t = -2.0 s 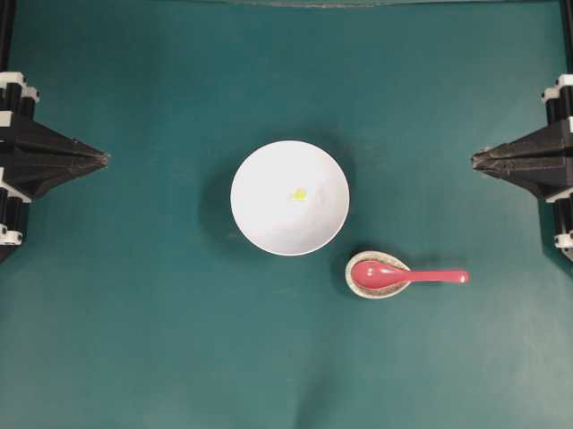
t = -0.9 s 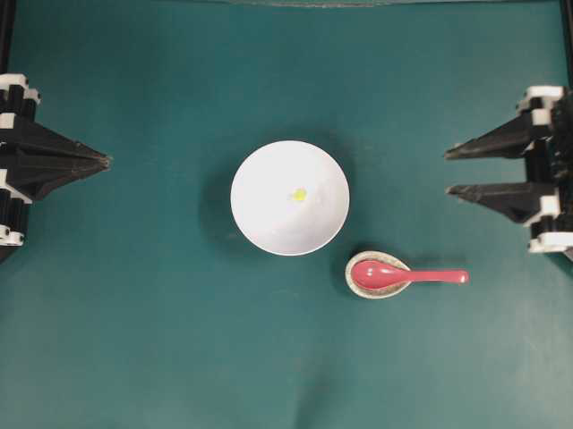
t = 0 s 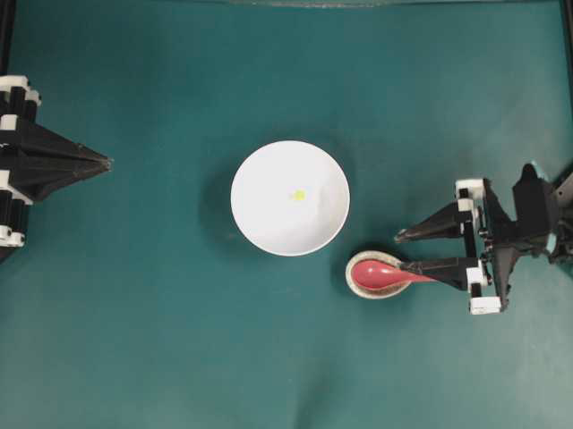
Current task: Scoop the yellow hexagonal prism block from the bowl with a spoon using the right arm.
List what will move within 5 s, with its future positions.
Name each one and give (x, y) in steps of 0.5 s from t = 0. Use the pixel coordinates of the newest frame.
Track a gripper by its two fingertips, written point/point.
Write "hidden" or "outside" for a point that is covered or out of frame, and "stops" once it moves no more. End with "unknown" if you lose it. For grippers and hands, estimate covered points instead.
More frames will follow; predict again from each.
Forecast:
red spoon: (403, 275) (403, 275) (403, 275) (403, 275) (402, 273) (400, 261) (397, 249) (377, 215) (356, 188) (337, 191) (331, 192)
robot's right gripper: (407, 278)/(403, 228) (416, 298)/(413, 249) (421, 295)/(420, 247) (424, 298)/(422, 251) (424, 296)/(423, 254) (423, 292)/(422, 261) (420, 269)/(420, 237) (398, 220)/(399, 188) (377, 199)/(379, 169) (359, 199)/(361, 170) (352, 202)/(354, 172)

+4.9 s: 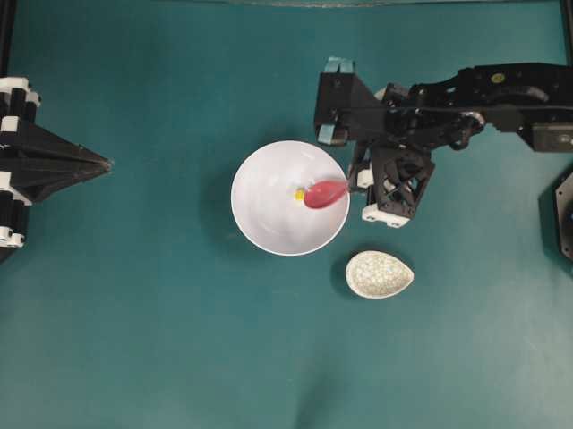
red spoon: (333, 190) (323, 199) (310, 200) (298, 192) (308, 188) (323, 192) (330, 198) (312, 193) (294, 186) (291, 178) (305, 176)
yellow hexagonal block: (300, 194) (295, 194) (288, 189) (281, 183) (290, 202) (294, 210) (292, 210) (281, 211) stops
robot's right gripper: (353, 198)/(356, 168) (349, 207)/(351, 178) (324, 210)/(327, 181) (306, 200)/(309, 171) (308, 191)/(311, 160) (350, 205)/(354, 175) (346, 208)/(351, 180) (326, 204)/(331, 176) (306, 195)/(311, 166) (294, 188)/(299, 159) (328, 191)/(333, 160)

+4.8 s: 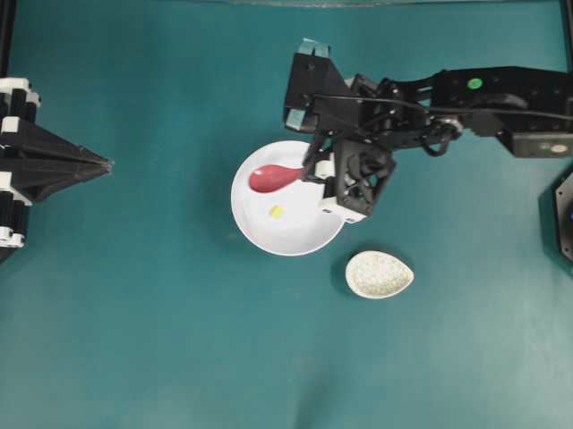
red spoon: (289, 174) (324, 178) (343, 181) (338, 192) (324, 200) (305, 201) (286, 198) (274, 196) (273, 196) (276, 197) (280, 199)
yellow hexagonal block: (278, 211) (278, 211) (278, 211) (278, 211) (278, 211) (272, 210) (253, 206) (239, 203) stops
white bowl: (290, 198) (290, 198) (290, 198) (290, 198) (290, 198) (290, 198) (287, 198) (280, 198) stops
robot's right gripper: (304, 185)/(309, 155) (353, 198)/(358, 168) (357, 187)/(360, 155) (357, 198)/(358, 166) (337, 209)/(337, 178) (318, 210)/(318, 179) (299, 208)/(300, 177) (286, 205)/(287, 174) (285, 205)/(286, 174) (287, 206)/(288, 175) (295, 210)/(296, 180)

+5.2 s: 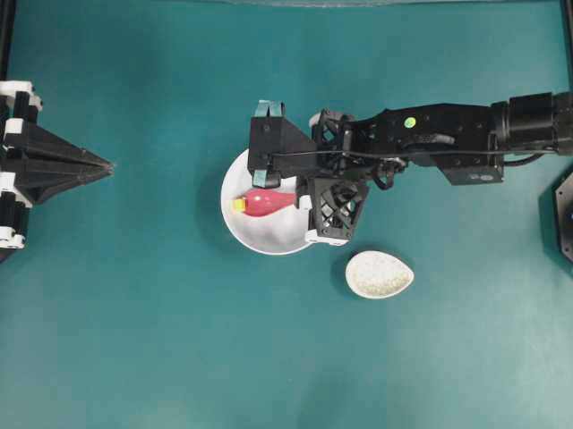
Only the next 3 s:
red spoon: (282, 200) (277, 199) (284, 189) (290, 178) (307, 156) (322, 143) (320, 139)
yellow hexagonal block: (239, 205) (245, 201) (253, 191) (261, 182) (275, 160) (286, 147) (284, 143)
robot's right gripper: (297, 212)/(299, 182) (293, 211)/(295, 182) (293, 210)/(295, 180) (305, 192)/(307, 160) (328, 169)/(331, 134) (348, 156)/(351, 119) (346, 155)/(348, 117)

